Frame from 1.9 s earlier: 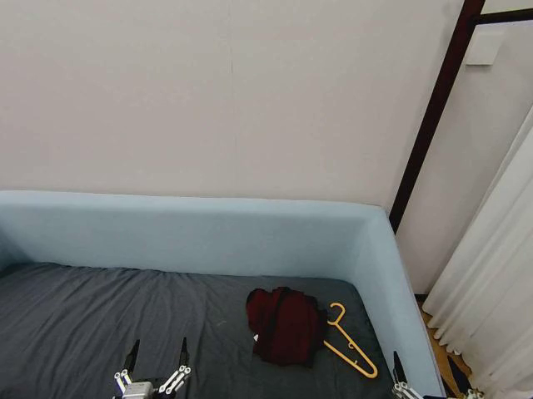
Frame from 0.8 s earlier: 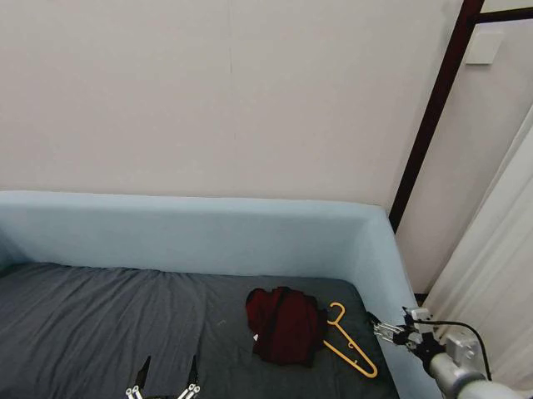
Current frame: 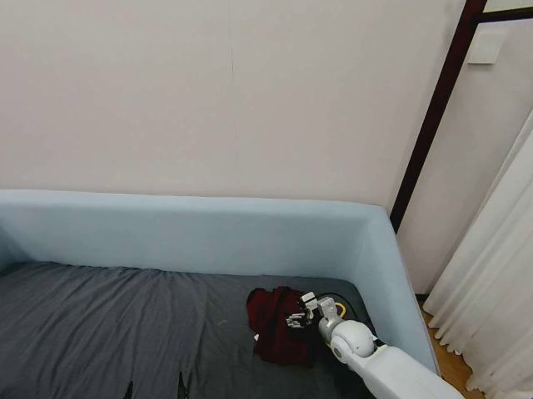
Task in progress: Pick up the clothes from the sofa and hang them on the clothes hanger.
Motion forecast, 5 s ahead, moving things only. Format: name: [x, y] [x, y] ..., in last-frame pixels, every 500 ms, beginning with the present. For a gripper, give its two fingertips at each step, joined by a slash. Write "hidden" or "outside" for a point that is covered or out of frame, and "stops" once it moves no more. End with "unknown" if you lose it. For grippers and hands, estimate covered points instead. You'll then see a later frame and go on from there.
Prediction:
dark red sweater: [286, 326] [286, 326] [286, 325] [285, 325] [280, 303] [267, 254] [262, 265] [272, 305] [290, 341] stops
robot's left gripper: [133, 385]/[178, 375] [128, 388]/[174, 376] [119, 385]/[165, 371] [126, 383]/[170, 370] [128, 379]/[171, 366] [130, 376]/[172, 362] [127, 380]/[169, 365] [139, 388]/[179, 375] [141, 390]/[181, 377] [139, 386]/[180, 375] [137, 393]/[178, 382]
robot's right gripper: [309, 301]/[287, 312] [305, 310]/[288, 317] [302, 311]/[297, 314] [298, 297]/[298, 297] [283, 220]/[283, 220] [259, 139]/[259, 139] [247, 115]/[246, 115] [348, 287]/[347, 287] [361, 341]/[358, 342] [364, 313]/[343, 322] [293, 306]/[267, 319]

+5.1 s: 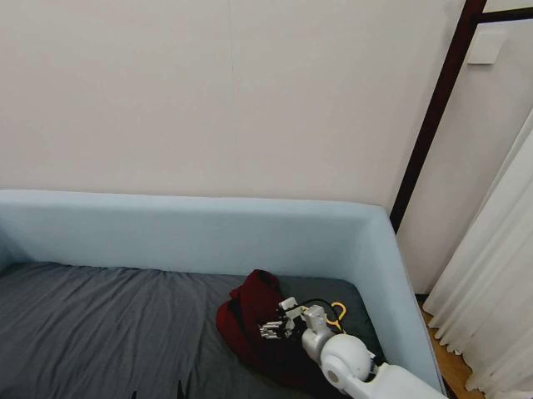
dark red sweater: [288, 342] [288, 342] [288, 342] [288, 342] [285, 340] [278, 339] [266, 336] [281, 341] [288, 341] stops
robot's left gripper: [136, 394]/[177, 383] [130, 397]/[173, 387] outside/[174, 388] outside/[174, 388] [130, 397]/[172, 385] [137, 396]/[178, 384] outside/[179, 387] [152, 397]/[191, 388] [156, 397]/[194, 389] [154, 394]/[193, 388] [145, 396]/[184, 389]
robot's right gripper: [285, 305]/[260, 318] [271, 322]/[249, 338] [266, 326]/[252, 336] [263, 330]/[262, 331] [259, 318]/[259, 318] [241, 278]/[240, 278] [241, 265]/[241, 265] [347, 321]/[347, 321] [363, 310]/[360, 311] [352, 307]/[335, 316] [309, 354]/[288, 379]

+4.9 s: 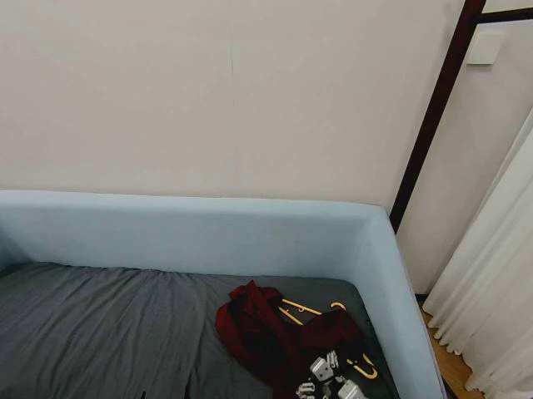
robot's left gripper: [145, 395]/[184, 388] [149, 397]/[188, 391] [148, 397]/[187, 390] [152, 397]/[191, 391] [151, 396]/[190, 389] [143, 369]/[182, 366] [160, 293]/[191, 309] [203, 289]/[224, 311] [241, 292]/[258, 316] [245, 308]/[265, 331] [239, 293]/[260, 314]
robot's right gripper: [314, 350]/[292, 373] [300, 355]/[280, 380] [299, 365]/[280, 387] [303, 364]/[292, 375] [307, 364]/[307, 365] [323, 329]/[322, 329] [322, 298]/[322, 298] [320, 279]/[320, 279] [324, 270]/[324, 270] [326, 278]/[326, 278] [329, 282]/[329, 282]

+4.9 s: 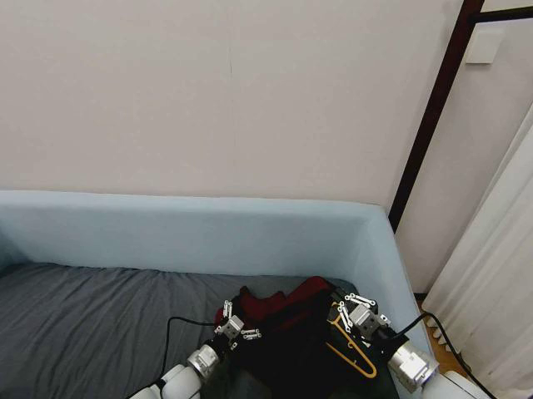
dark red sweater: [286, 337] [286, 336] [286, 336] [286, 336] [286, 336] [286, 335] [285, 328] [278, 308] [270, 285] [262, 272] [256, 299]
robot's left gripper: [244, 294]/[265, 314] [245, 298]/[265, 319] [254, 308]/[273, 328] [253, 306]/[272, 324] [259, 309]/[271, 321] [265, 313]/[266, 314] [250, 290]/[251, 290] [225, 223]/[225, 223] [190, 183]/[190, 183] [180, 161]/[180, 161] [184, 215]/[184, 216]
robot's right gripper: [328, 284]/[328, 285] [329, 281]/[329, 281] [330, 281]/[330, 282] [330, 285]/[330, 285] [330, 284]/[330, 284] [329, 285]/[329, 285] [336, 277]/[336, 277] [350, 233]/[350, 233] [357, 177]/[357, 177] [346, 170]/[345, 170] [334, 207]/[334, 207]

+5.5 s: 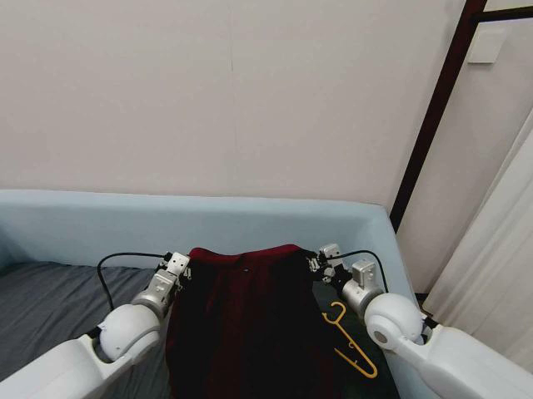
dark red sweater: [250, 327] [252, 334] [252, 339] [253, 343] stops
yellow clothes hanger: [329, 334] [329, 334] [329, 334] [329, 334] [329, 334] [329, 334] [329, 334] [331, 320] [336, 297] [331, 287] [314, 297]
robot's left gripper: [186, 256]/[186, 256] [197, 275]/[197, 275] [203, 280]/[203, 280] [211, 283]/[211, 283] [213, 288]/[213, 288] [209, 290]/[209, 290] [212, 289]/[212, 289] [211, 289]/[211, 289] [210, 291]/[210, 291] [209, 282]/[209, 282] [214, 270]/[214, 270]
robot's right gripper: [305, 250]/[305, 250] [297, 270]/[296, 270] [300, 280]/[297, 281] [329, 290]/[313, 298] [363, 322]/[340, 331] [356, 327]/[337, 336] [351, 334]/[344, 337] [349, 337]/[348, 338] [359, 303]/[358, 303] [364, 290]/[362, 291] [360, 310]/[359, 311]

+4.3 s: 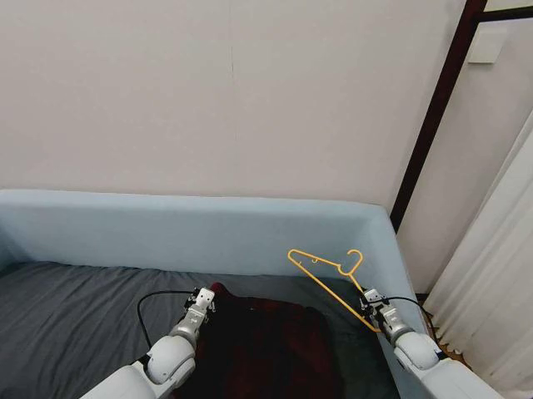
dark red sweater: [256, 347] [256, 346] [257, 344] [257, 342] [262, 342] [269, 342] [273, 340] [271, 337] [268, 334] stops
yellow clothes hanger: [338, 283] [321, 293] [304, 303] [287, 313] [295, 307] [305, 298] [305, 295] [302, 282] [297, 274] [289, 269] [283, 269]
robot's left gripper: [210, 290]/[210, 290] [213, 270]/[213, 270] [220, 270]/[220, 270] [228, 270]/[228, 270] [238, 272]/[238, 272] [263, 270]/[264, 270] [286, 265]/[286, 265] [288, 276]/[288, 277] [278, 286]/[283, 291] [265, 277]/[287, 294] [230, 232]/[258, 260]
robot's right gripper: [361, 288]/[359, 289] [365, 294]/[364, 296] [339, 330]/[338, 331] [324, 318]/[323, 319] [333, 310]/[332, 312] [338, 306]/[337, 307] [339, 301]/[338, 302] [338, 284]/[337, 285] [334, 275]/[333, 276] [330, 271]/[328, 272] [325, 268]/[323, 269]

